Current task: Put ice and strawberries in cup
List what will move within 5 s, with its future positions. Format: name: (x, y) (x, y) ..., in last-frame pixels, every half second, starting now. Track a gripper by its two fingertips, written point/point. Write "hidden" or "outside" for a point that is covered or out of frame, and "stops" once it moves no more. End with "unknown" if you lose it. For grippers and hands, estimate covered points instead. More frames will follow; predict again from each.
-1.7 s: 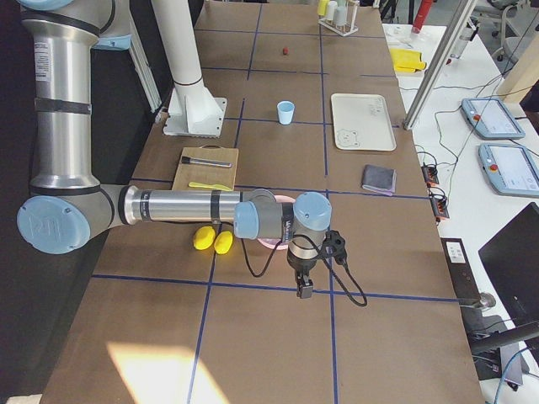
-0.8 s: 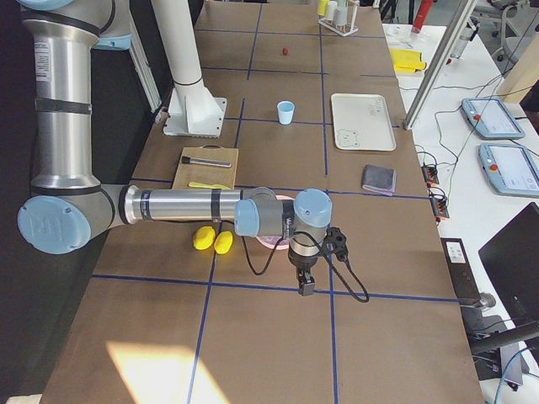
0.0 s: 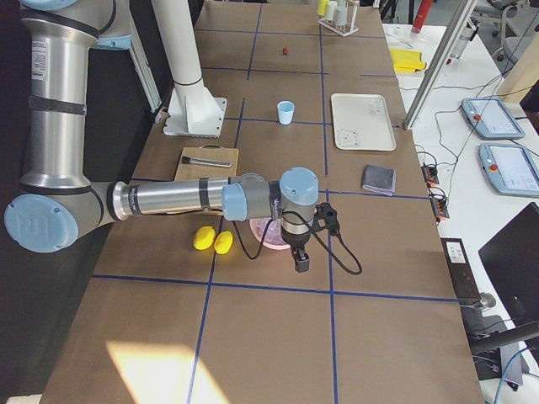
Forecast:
clear ice cube: (275, 233) (275, 233) (275, 233) (275, 233) (275, 233) (275, 233) (275, 233) (275, 233) (275, 232) (275, 229) (279, 216)
robot's right gripper: (289, 240)/(299, 266) (284, 223)/(292, 248) (277, 214)/(284, 238) (276, 211)/(283, 233) (273, 213)/(280, 234) (269, 218)/(275, 237) (268, 218)/(274, 236) (269, 218)/(275, 235) (270, 223)/(273, 233) (270, 222)/(272, 229) (279, 206)/(280, 214)

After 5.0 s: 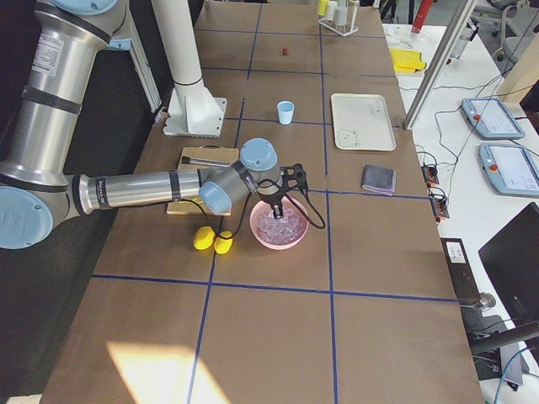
clear ice cube: (279, 217) (295, 184) (309, 151) (301, 110) (295, 105) (290, 100) (287, 102) (286, 104) hidden hidden hidden
robot's right gripper: (278, 207)/(280, 214) (290, 189)/(292, 196) (306, 146)/(308, 152) (299, 105)/(300, 110) (291, 90)/(292, 95) (288, 96)/(288, 100) (285, 99)/(286, 103) (285, 96)/(286, 105) (292, 89)/(294, 102) (306, 96)/(311, 110) (308, 131)/(319, 147)

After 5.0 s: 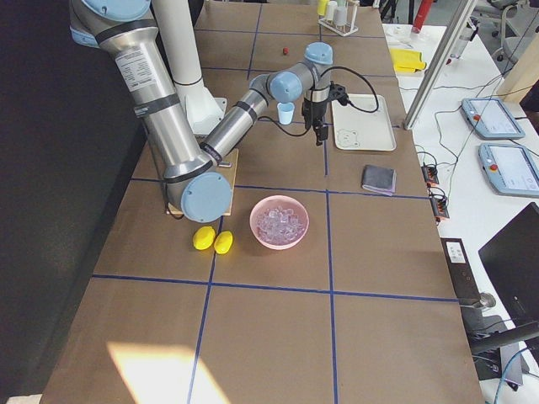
clear ice cube: (287, 224) (287, 224) (287, 224) (287, 224) (287, 224) (287, 224) (287, 224) (286, 223) (293, 199) (302, 168) (305, 143)
robot's right gripper: (308, 130)/(319, 145) (302, 171)/(314, 191) (296, 185)/(305, 206) (291, 191)/(298, 212) (287, 204)/(294, 223) (284, 206)/(291, 224) (282, 210)/(288, 227) (282, 217)/(284, 225) (283, 214)/(284, 219) (295, 183)/(297, 187) (301, 127)/(302, 131)

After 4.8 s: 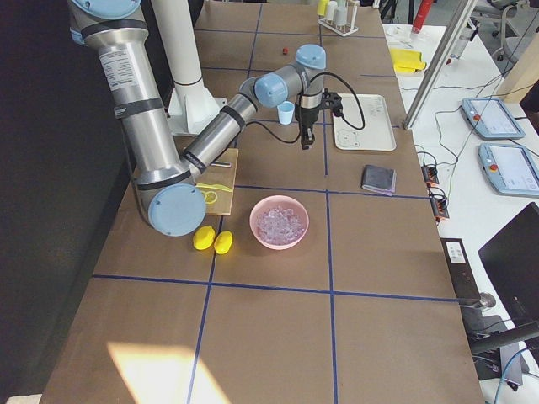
clear ice cube: (307, 147) (300, 132) (294, 117) (287, 102) (285, 105) hidden hidden hidden hidden hidden hidden
robot's right gripper: (304, 144)/(305, 148) (294, 102)/(295, 106) (288, 86)/(288, 90) (286, 98)/(286, 101) (284, 103)/(284, 106) (284, 98)/(285, 107) (290, 93)/(291, 106) (301, 110)/(305, 124) (299, 146)/(309, 163) (286, 183)/(296, 203) (283, 193)/(287, 213)

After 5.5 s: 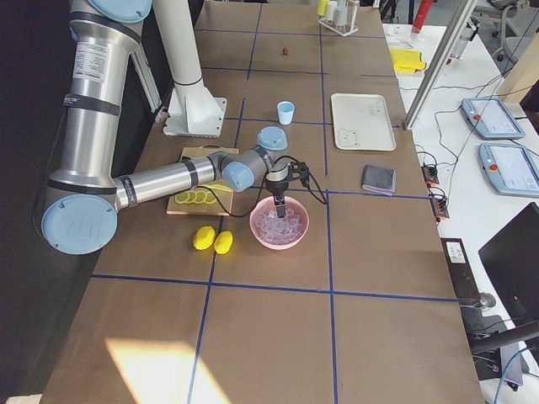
clear ice cube: (273, 220) (273, 220) (273, 220) (273, 220) (273, 218) (275, 209) (281, 194) (284, 182) (290, 142) (294, 102) (291, 99)
robot's right gripper: (278, 197)/(282, 217) (275, 201)/(278, 219) (272, 206)/(275, 223) (270, 206)/(273, 222) (271, 211)/(272, 218) (273, 207)/(274, 211) (281, 190)/(282, 195) (287, 169)/(288, 174) (296, 126)/(298, 130) (290, 100)/(293, 103) (291, 90)/(292, 93)

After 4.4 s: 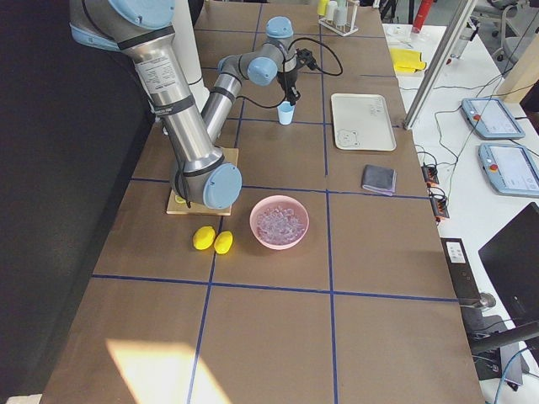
robot's right gripper: (291, 102)/(293, 105) (291, 91)/(293, 94) (287, 91)/(288, 94) (286, 98)/(286, 101) (285, 97)/(286, 103) (284, 91)/(286, 103) (283, 96)/(286, 109) (284, 95)/(286, 108) (295, 97)/(299, 111) (319, 120)/(328, 135) (329, 165)/(344, 184)

